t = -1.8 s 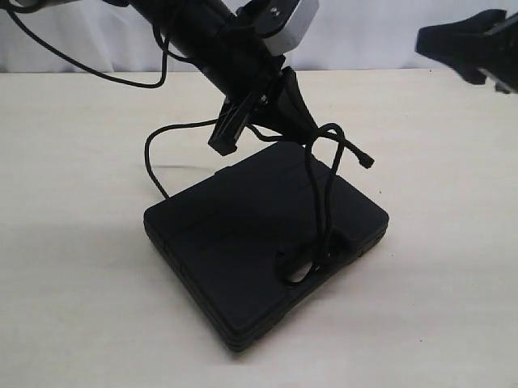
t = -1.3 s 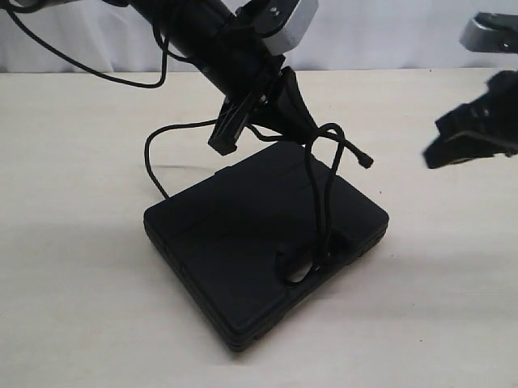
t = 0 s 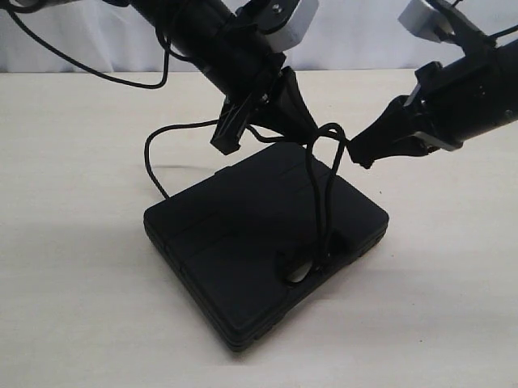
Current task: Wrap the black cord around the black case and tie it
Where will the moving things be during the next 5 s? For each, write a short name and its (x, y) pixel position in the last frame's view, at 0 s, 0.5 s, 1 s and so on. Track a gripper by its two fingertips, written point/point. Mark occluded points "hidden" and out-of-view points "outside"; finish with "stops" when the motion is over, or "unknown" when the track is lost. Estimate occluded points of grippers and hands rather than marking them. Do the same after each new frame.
black plastic case: (263, 238) (263, 238) (263, 238) (263, 238) (263, 238) (263, 238) (260, 237) (259, 235) (247, 247) (299, 211) (279, 192)
black cord: (280, 174) (279, 170) (278, 168) (279, 167) (275, 161) (247, 145) (236, 144) (235, 143) (223, 150) (201, 152) (187, 155)
robot's left gripper: (312, 139)/(312, 140) (288, 117)/(283, 147) (332, 86)/(325, 124) (342, 109)/(340, 129) (346, 97)/(347, 97) outside (202, 6)/(202, 6) (202, 5)/(203, 5) outside outside outside
robot's right gripper: (350, 151)/(352, 151) (359, 130)/(361, 129) (360, 88)/(363, 88) (361, 84)/(364, 84) (362, 89)/(380, 89) (366, 243)/(400, 244) (317, 252)/(348, 259) (322, 242)/(351, 254) (322, 226)/(336, 232) (369, 192)/(382, 199) (340, 159)/(353, 165)

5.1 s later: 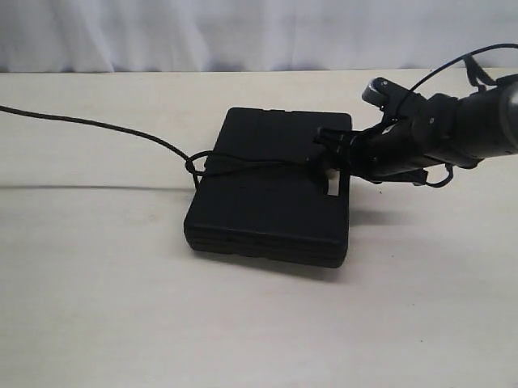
black plastic case: (274, 188) (269, 188) (268, 189) (266, 193) (266, 193) (262, 189) (258, 184) (253, 181) (244, 177) (235, 170) (232, 168)
black cord: (183, 155) (179, 159) (179, 163) (180, 166) (179, 167) (173, 171) (167, 174) (162, 177) (157, 174) (152, 166) (151, 163)
robot's left gripper: outside outside (114, 71)/(120, 98) (194, 133)/(185, 163) (180, 159)/(177, 165) (123, 145)/(123, 147) (93, 164)/(93, 165) (81, 126)/(89, 150) (62, 43)/(75, 53) (25, 54)/(25, 54) outside
robot's right gripper: (336, 163)/(349, 168) (331, 167)/(342, 171) (330, 170)/(341, 174) (329, 173)/(340, 177) (329, 174)/(340, 177) (323, 173)/(335, 177) (313, 170)/(325, 174) (318, 152)/(329, 154) (293, 144)/(304, 149) (391, 156)/(397, 155) (454, 168)/(459, 167)

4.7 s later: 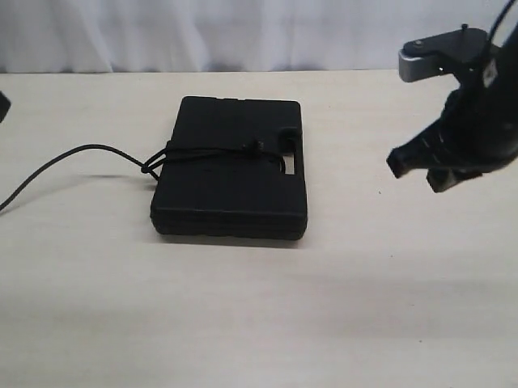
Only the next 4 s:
robot's left gripper: (0, 107)/(0, 107) outside outside outside outside outside stops
robot's right gripper: (429, 179)/(433, 178) (473, 142)/(477, 140) (505, 173)/(509, 171) outside outside outside outside stops

